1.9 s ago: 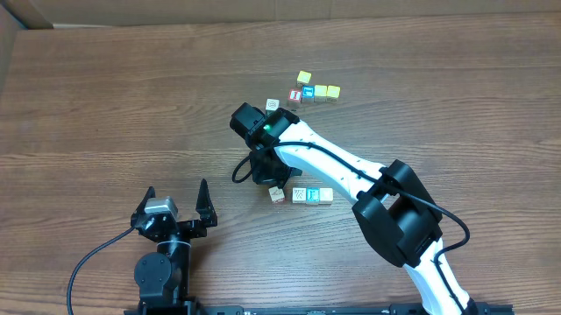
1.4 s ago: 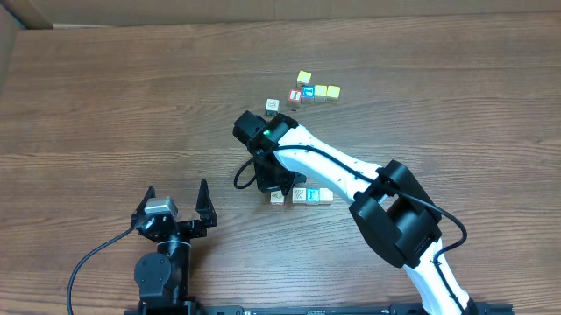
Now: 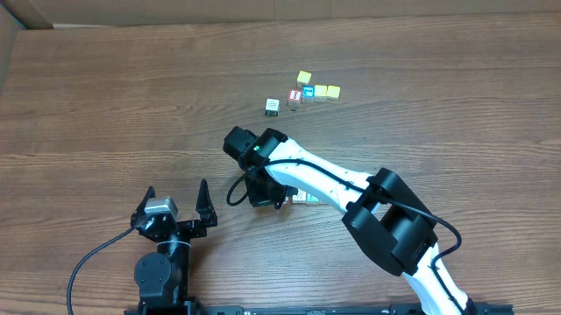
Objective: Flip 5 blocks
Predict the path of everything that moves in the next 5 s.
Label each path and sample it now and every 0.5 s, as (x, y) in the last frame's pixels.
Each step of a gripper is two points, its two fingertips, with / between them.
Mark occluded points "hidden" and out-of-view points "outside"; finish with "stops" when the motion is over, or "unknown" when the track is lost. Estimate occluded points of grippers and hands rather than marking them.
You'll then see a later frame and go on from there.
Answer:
robot's left gripper: (150, 190)/(196, 184) (150, 190)/(196, 184) (150, 190)/(196, 184) (150, 190)/(196, 184) (150, 190)/(196, 184) (150, 190)/(196, 184) (150, 190)/(196, 184) (150, 190)/(196, 184) (150, 190)/(196, 184) (155, 180)/(203, 180) (166, 112)/(212, 105)
robot's right gripper: (271, 199)/(271, 199) (271, 194)/(271, 194) (274, 192)/(274, 192) (278, 188)/(278, 188) (296, 133)/(301, 133) (409, 82)/(444, 105) (472, 68)/(501, 99) stops

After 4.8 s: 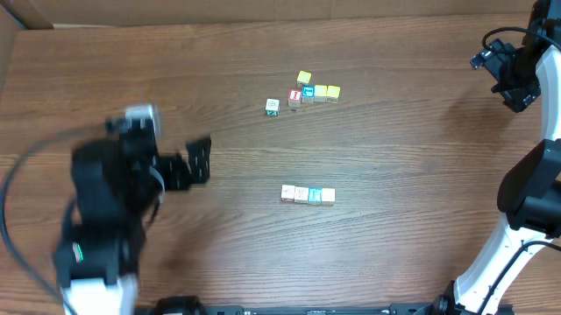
white and green block: (273, 108) (273, 108) (273, 108) (273, 108) (273, 108) (273, 108) (273, 108) (272, 107) (268, 116) (264, 127) hidden
robot's left gripper: (152, 143)/(203, 139) (213, 109)/(237, 102) (255, 100)/(287, 100) (256, 100)/(282, 100) (264, 101)/(283, 102) (266, 107)/(279, 107) (266, 105)/(280, 105) (268, 104)/(277, 104) (262, 103)/(269, 103) (261, 107)/(268, 108) (254, 166)/(263, 167)

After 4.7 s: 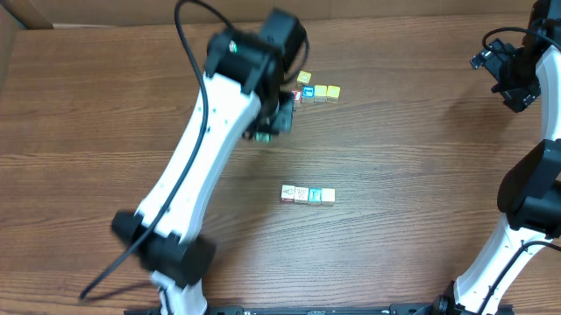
white and green block: (262, 132) hidden hidden hidden (264, 196) (264, 196) (264, 196) (266, 196) (270, 196) (273, 194) (274, 194)
robot's left gripper: (262, 130)/(269, 131) (260, 174)/(269, 174) (261, 185)/(269, 184) (259, 188)/(272, 187) (250, 171)/(266, 169) (237, 193)/(237, 193) (238, 198)/(238, 198) (248, 199)/(248, 199) (257, 195)/(258, 195) (261, 189)/(261, 189) (262, 188)/(262, 188)

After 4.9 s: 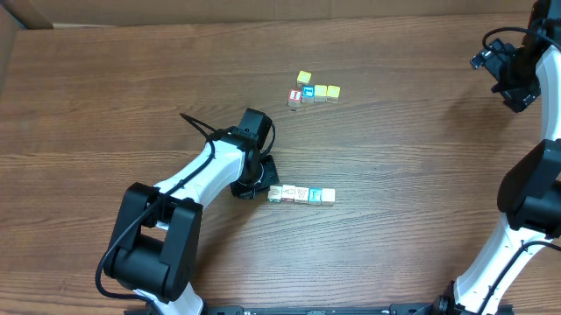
robot's left gripper: (263, 189)/(264, 189) (276, 147)/(276, 147) (294, 168)/(294, 168) (290, 177)/(290, 177) (289, 182)/(289, 182) (288, 185)/(288, 185) (290, 172)/(290, 172) (279, 143)/(279, 143) (250, 142)/(250, 142) (238, 147)/(238, 147) (237, 149)/(237, 149)

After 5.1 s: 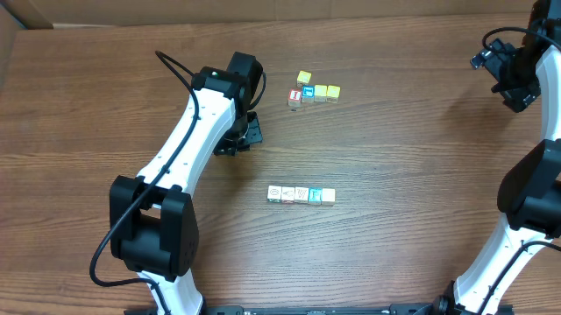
robot's left gripper: (237, 150)/(237, 150) (238, 154)/(238, 154) (235, 163)/(235, 163) (233, 157)/(233, 157) (228, 155)/(229, 155) (232, 157)/(232, 157) (235, 172)/(235, 172) (239, 177)/(239, 177) (245, 181)/(245, 181) (249, 184)/(249, 184) (253, 185)/(253, 184)
robot's right gripper: (474, 68)/(503, 99) (474, 68)/(503, 99) (477, 58)/(506, 89) (465, 83)/(478, 98) (458, 93)/(458, 93) (387, 135)/(387, 135) (370, 176)/(371, 176) (375, 177)/(375, 177) (356, 187)/(356, 187) (353, 188)/(353, 188) (345, 193)/(345, 193)

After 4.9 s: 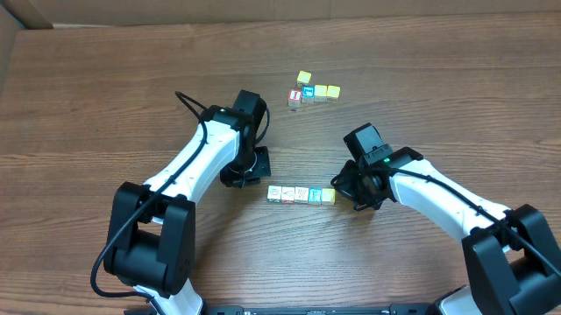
robot's left gripper: (253, 183)/(253, 183) (253, 190)/(253, 190) (254, 190)/(254, 190) (259, 193)/(259, 193) (260, 194)/(260, 194) (257, 196)/(257, 196) (259, 199)/(259, 199) (259, 194)/(259, 194) stops
robot's right gripper: (346, 192)/(346, 192) (338, 192)/(338, 192) (336, 193)/(336, 193) (336, 193)/(336, 193) (335, 191)/(335, 191) (338, 195)/(338, 195) (333, 198)/(333, 198) (332, 197)/(332, 197) stops

